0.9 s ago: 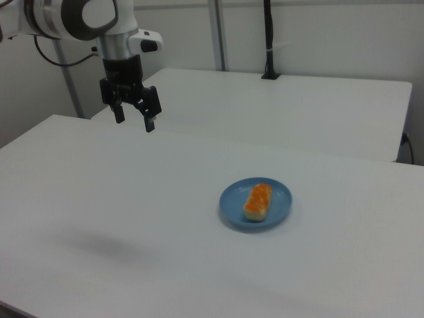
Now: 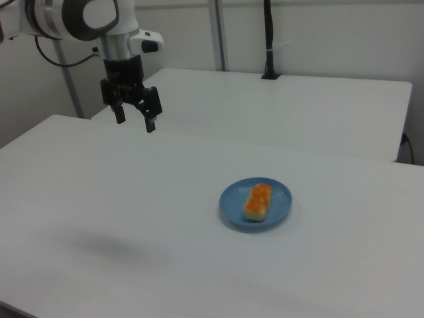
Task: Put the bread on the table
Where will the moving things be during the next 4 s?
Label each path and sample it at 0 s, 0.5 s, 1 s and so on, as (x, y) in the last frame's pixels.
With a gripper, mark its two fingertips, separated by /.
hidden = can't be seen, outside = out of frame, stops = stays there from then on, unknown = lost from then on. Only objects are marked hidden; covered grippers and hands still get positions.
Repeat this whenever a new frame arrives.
orange-topped bread: (258, 202) (258, 202) (258, 201) (257, 194) (256, 187) (246, 179) (174, 165) (157, 173) (161, 184)
gripper: (152, 130)/(124, 123) (165, 131)/(138, 123) (231, 152)/(203, 147) (267, 186)/(238, 184) (277, 205)/(251, 204) (258, 179)/(244, 177) (171, 154)/(158, 153) (170, 178)/(158, 176) (175, 171)/(152, 169)

